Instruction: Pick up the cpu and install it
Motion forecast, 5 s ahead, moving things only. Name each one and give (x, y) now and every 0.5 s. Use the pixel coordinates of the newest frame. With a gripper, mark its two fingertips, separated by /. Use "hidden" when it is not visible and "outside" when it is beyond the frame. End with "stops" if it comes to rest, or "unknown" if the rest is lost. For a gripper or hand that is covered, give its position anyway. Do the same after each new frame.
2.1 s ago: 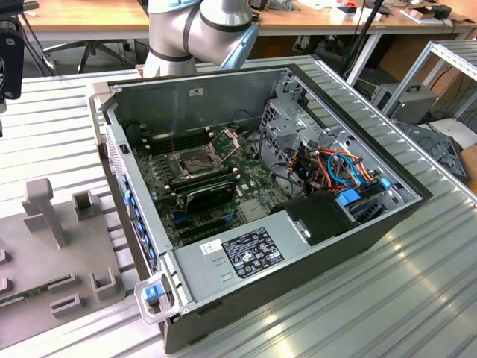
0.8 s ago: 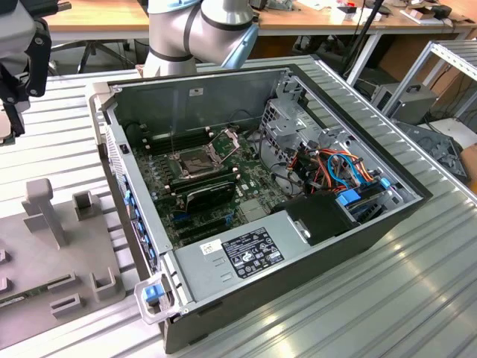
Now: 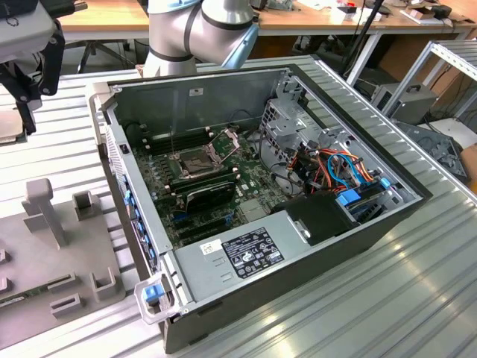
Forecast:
silver CPU chip: (0, 127) (8, 125) (17, 124) (24, 123) (32, 122) (41, 121) (50, 120) (60, 119) (68, 118) (75, 117) (82, 116)
gripper: (29, 133)/outside (37, 131)/outside (45, 130)/outside (53, 129)/outside (60, 127)/(8, 134) (68, 126)/(17, 133) (76, 125)/(26, 131) (82, 124)/(33, 130) (91, 122)/(42, 129) (99, 121)/(51, 127) (106, 120)/(59, 126)

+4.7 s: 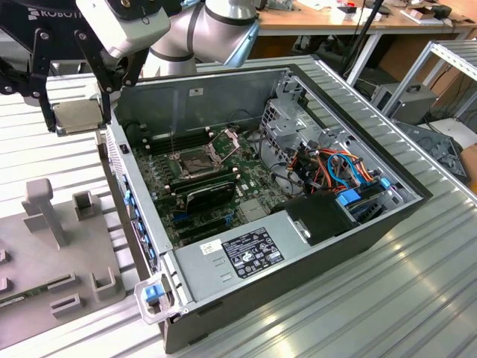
silver CPU chip: (78, 116) (85, 116) (92, 115) (98, 114) (105, 113) (113, 112) (120, 111) (128, 110) (134, 109) (139, 109) (144, 108)
gripper: (102, 121)/(55, 127) (108, 120)/(62, 125) (114, 119)/(69, 124) (120, 118)/(76, 123) (126, 117)/(83, 122) (132, 116)/(89, 121) (139, 115)/(97, 120) (145, 114)/(104, 119) (151, 113)/(111, 118) (155, 113)/(115, 118) (160, 112)/(120, 117)

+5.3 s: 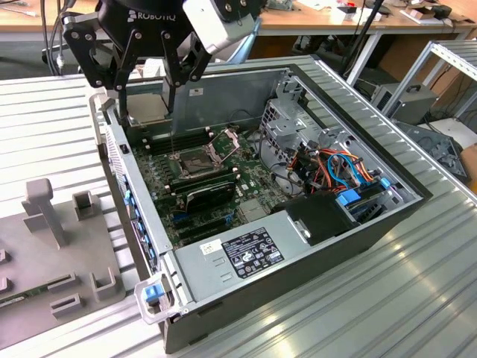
silver CPU chip: (147, 108) (152, 108) (157, 108) (162, 108) (167, 107) (172, 107) (176, 108) (180, 108) (184, 108) (189, 108) (194, 109)
gripper: (163, 112)/(124, 117) (168, 111)/(130, 116) (173, 111)/(135, 116) (177, 111)/(140, 115) (181, 110)/(145, 115) (186, 110)/(150, 115) (191, 110)/(156, 115) (195, 110)/(160, 115) (198, 111)/(164, 115) (202, 111)/(168, 115) (207, 111)/(174, 115)

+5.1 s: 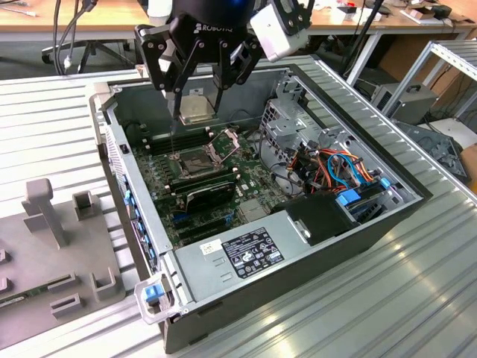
silver CPU chip: (195, 109) (199, 109) (202, 109) (206, 110) (210, 110) (214, 110) (218, 111) (220, 111) (223, 112) (225, 112) (227, 113)
gripper: (208, 111)/(175, 115) (211, 111)/(178, 115) (214, 111)/(182, 116) (217, 111)/(185, 116) (221, 112)/(189, 116) (224, 112)/(193, 116) (228, 112)/(198, 116) (230, 113)/(200, 117) (232, 113)/(203, 117) (234, 113)/(205, 117) (237, 114)/(208, 118)

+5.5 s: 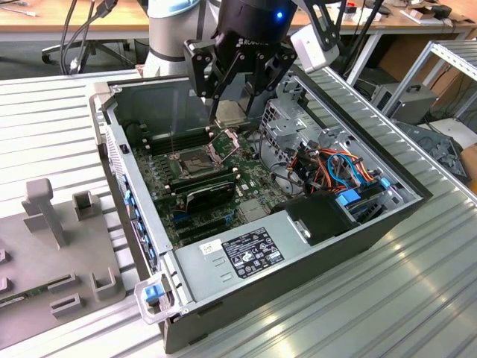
silver CPU chip: (230, 113) (231, 114) (232, 115) (233, 116) (235, 117) (236, 117) (237, 118) (239, 119) stops
gripper: (239, 114)/(210, 118) (240, 115)/(212, 119) (241, 116)/(213, 120) (242, 116)/(214, 121) (244, 117)/(216, 122) (245, 118)/(218, 122) (246, 119)/(219, 123) (248, 119)/(221, 124) (250, 120)/(223, 124) stops

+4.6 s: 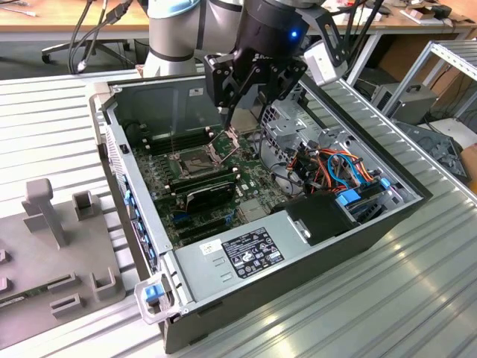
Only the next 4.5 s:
silver CPU chip: (243, 122) (242, 121) (240, 118) (239, 115) (237, 111) (236, 109) (235, 107) stops
gripper: (252, 121)/(225, 125) (251, 122)/(225, 126) (249, 118)/(223, 122) (247, 115)/(221, 119) (245, 112)/(220, 116) (243, 109)/(219, 113) (242, 107)/(218, 111) stops

